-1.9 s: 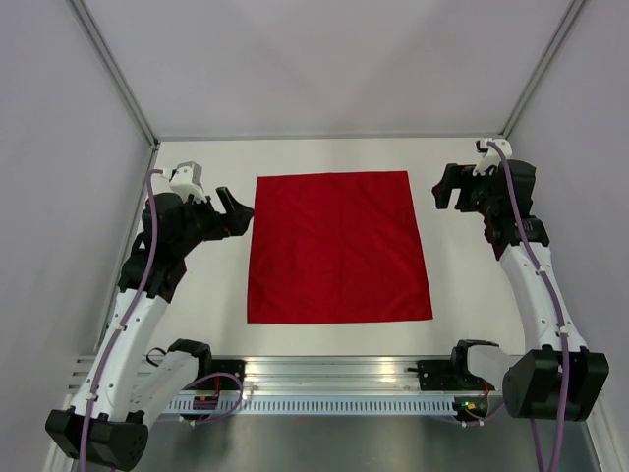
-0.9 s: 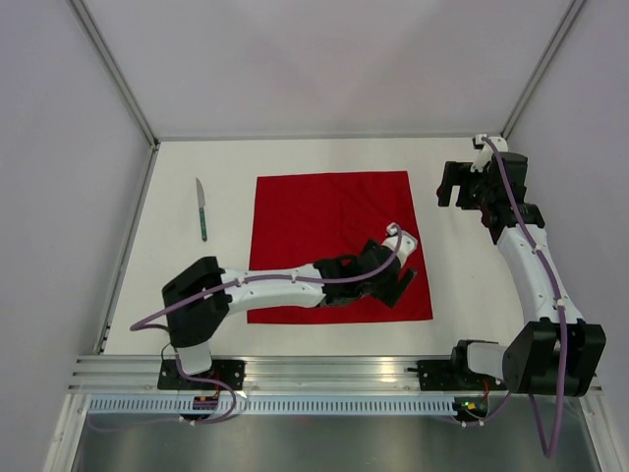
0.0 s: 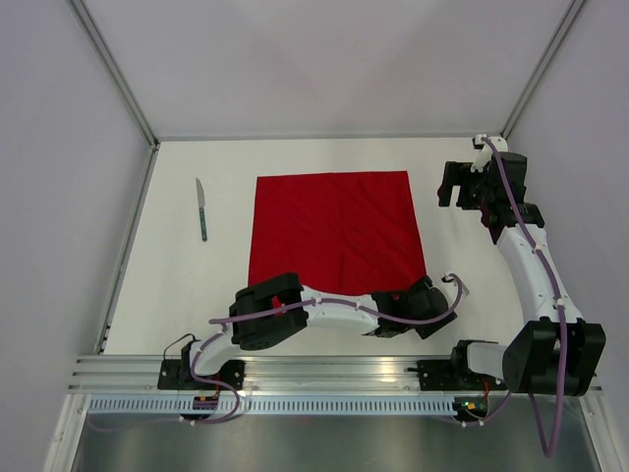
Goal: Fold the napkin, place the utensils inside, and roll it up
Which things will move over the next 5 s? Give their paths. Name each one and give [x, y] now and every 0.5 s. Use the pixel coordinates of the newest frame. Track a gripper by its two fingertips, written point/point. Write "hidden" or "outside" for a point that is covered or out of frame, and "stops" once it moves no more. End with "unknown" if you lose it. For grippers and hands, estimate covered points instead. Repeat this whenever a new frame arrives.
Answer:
red cloth napkin: [338, 248] [340, 250] [342, 252] [341, 253] [331, 246] [321, 240] [317, 237] [315, 234] [313, 232] stops
robot's left gripper: [419, 300]/[434, 321] [425, 306]/[428, 310] [428, 311]/[428, 311] [421, 294]/[421, 294] [354, 226]/[354, 226] [312, 205]/[312, 205] [298, 191]/[298, 191] [286, 185]/[286, 185] [279, 180]/[279, 180] stops
robot's right gripper: [441, 190]/[475, 190] [441, 191]/[475, 190] [440, 191]/[474, 190] [440, 191]/[474, 191] [439, 192]/[473, 191] [437, 193]/[470, 193] [435, 195]/[468, 194] [434, 195]/[467, 194] [433, 197]/[466, 195] stops

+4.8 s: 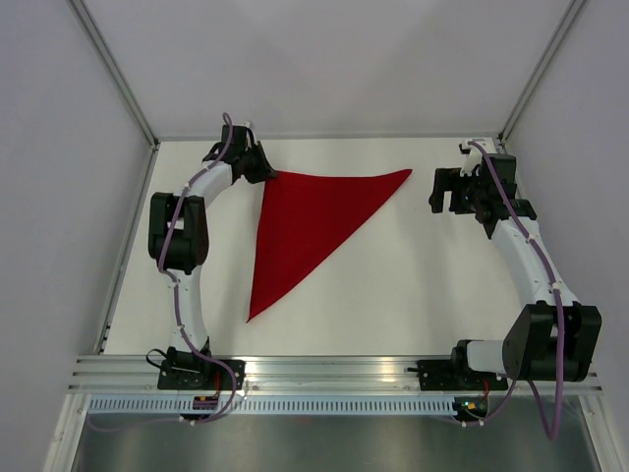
green-handled knife: hidden hidden [201, 209] [202, 209] [202, 208] [261, 202] [317, 207] [337, 231] [336, 232] stops
robot's left gripper: [276, 176]/[276, 176] [266, 183]/[282, 176] [214, 188]/[233, 178] [195, 225]/[210, 217] [204, 215]/[204, 215] [248, 185]/[248, 185] [312, 216]/[312, 216] [332, 237]/[332, 237] [330, 239]/[330, 239] stops

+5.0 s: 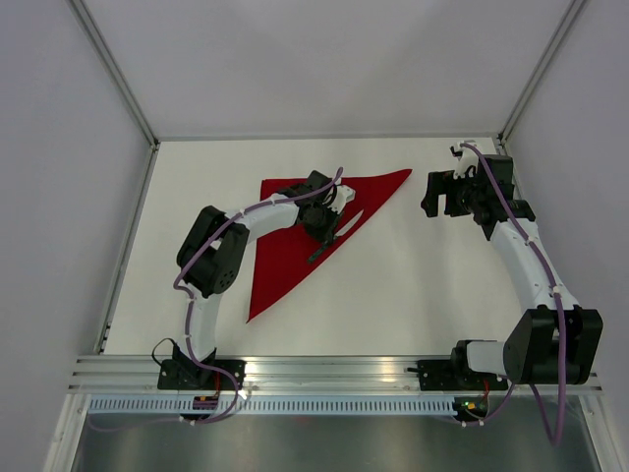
red cloth napkin: [312, 230] [312, 230] [312, 230] [312, 230] [312, 230] [312, 230] [311, 230] [313, 225] [317, 217] stops
robot's left gripper: [328, 242]/[331, 244] [325, 233]/[334, 239] [221, 145]/[236, 144] [199, 167]/[216, 164] [198, 170]/[214, 167] [199, 171]/[216, 168] [206, 171]/[222, 168] [221, 168]/[236, 166] [241, 165]/[255, 164] [259, 181]/[271, 179] [282, 195]/[293, 194]
robot's right gripper: [423, 203]/[454, 198] [420, 203]/[450, 198] [314, 258]/[331, 234] [267, 321]/[272, 291] [252, 322]/[257, 294] [253, 310]/[254, 303] [252, 306]/[252, 305] [273, 260]/[273, 260] [325, 221]/[325, 221] [343, 222]/[343, 222] [348, 223]/[351, 221]

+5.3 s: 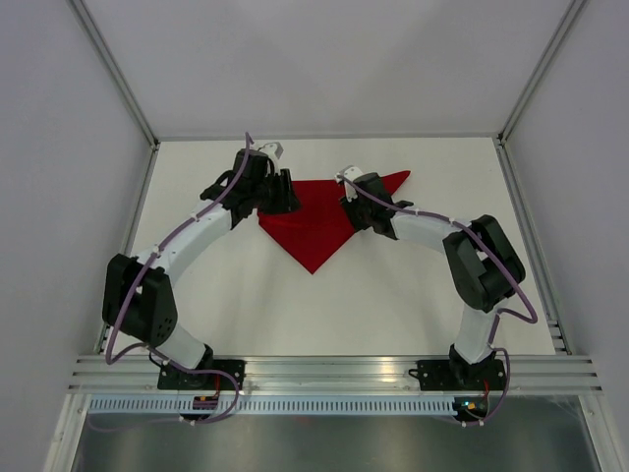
red cloth napkin: [320, 214] [320, 214] [320, 214] [321, 214] [321, 214] [318, 215] [310, 221] [300, 228] [296, 232] stops
robot's left gripper: [290, 207]/[300, 206] [313, 230]/[323, 230] [321, 236]/[331, 236] [321, 236]/[331, 236] [320, 233]/[330, 233] [312, 203]/[323, 203] [293, 196]/[305, 194] [287, 197]/[298, 194] [278, 193]/[289, 190] [281, 192]/[292, 189] [278, 182]/[290, 178]
robot's right gripper: [353, 219]/[363, 212] [375, 197]/[389, 193] [400, 185]/[415, 189] [399, 176]/[408, 182] [400, 176]/[400, 176] [366, 177]/[366, 177] [326, 226]/[326, 226] [312, 246]/[312, 246] [299, 266]/[299, 266] [285, 265]/[285, 259] [276, 278]/[276, 262]

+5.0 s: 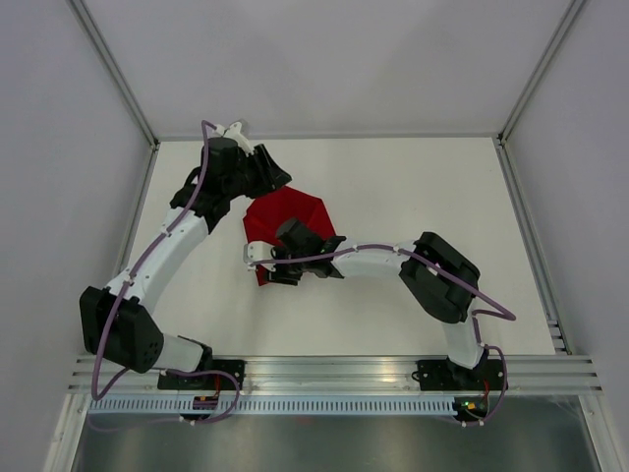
robot's left gripper: [277, 182]/[290, 177] [258, 189]/[263, 186] [237, 231]/[237, 231] [245, 232]/[245, 232] [256, 219]/[256, 219] [264, 217]/[264, 217] [264, 217]/[264, 217] [261, 217]/[268, 214] [240, 195]/[253, 188] [234, 175]/[248, 169] [234, 178]/[248, 172]
robot's right gripper: [276, 278]/[276, 262] [286, 258]/[289, 239] [335, 228]/[344, 215] [337, 236]/[346, 223] [344, 238]/[353, 227] [338, 231]/[348, 220] [325, 233]/[334, 223] [322, 231]/[331, 221] [318, 222]/[329, 207] [312, 269]/[316, 250] [305, 277]/[307, 258]

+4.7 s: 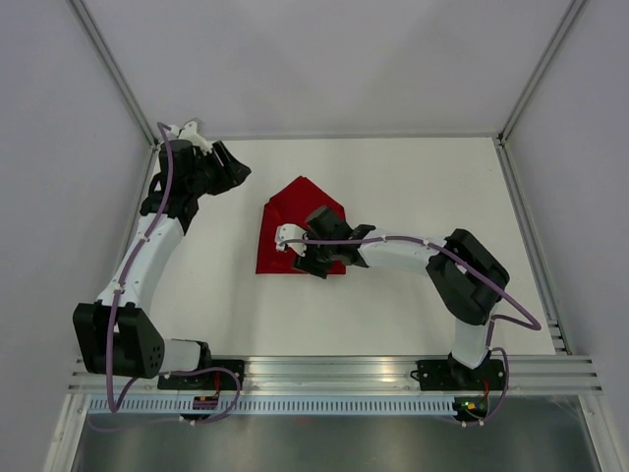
red cloth napkin: [302, 229] [302, 229] [301, 228] [304, 228] [316, 230] [322, 231] stops
robot's left gripper: [234, 175]/[248, 169] [234, 177]/[248, 172] [240, 177]/[254, 174] [252, 180]/[265, 178] [256, 181]/[269, 180] [258, 200]/[271, 199] [286, 236]/[298, 237] [326, 275]/[333, 277] [351, 277]/[356, 279] [353, 268]/[359, 270] [350, 270]/[355, 271]
robot's right gripper: [308, 271]/[311, 251] [304, 275]/[305, 259] [305, 269]/[305, 263] [308, 265]/[308, 264] [330, 267]/[329, 265] [343, 278]/[341, 262] [350, 263]/[349, 244] [357, 245]/[359, 227] [365, 249]/[369, 231] [369, 240]/[375, 223] [362, 210]/[373, 195]

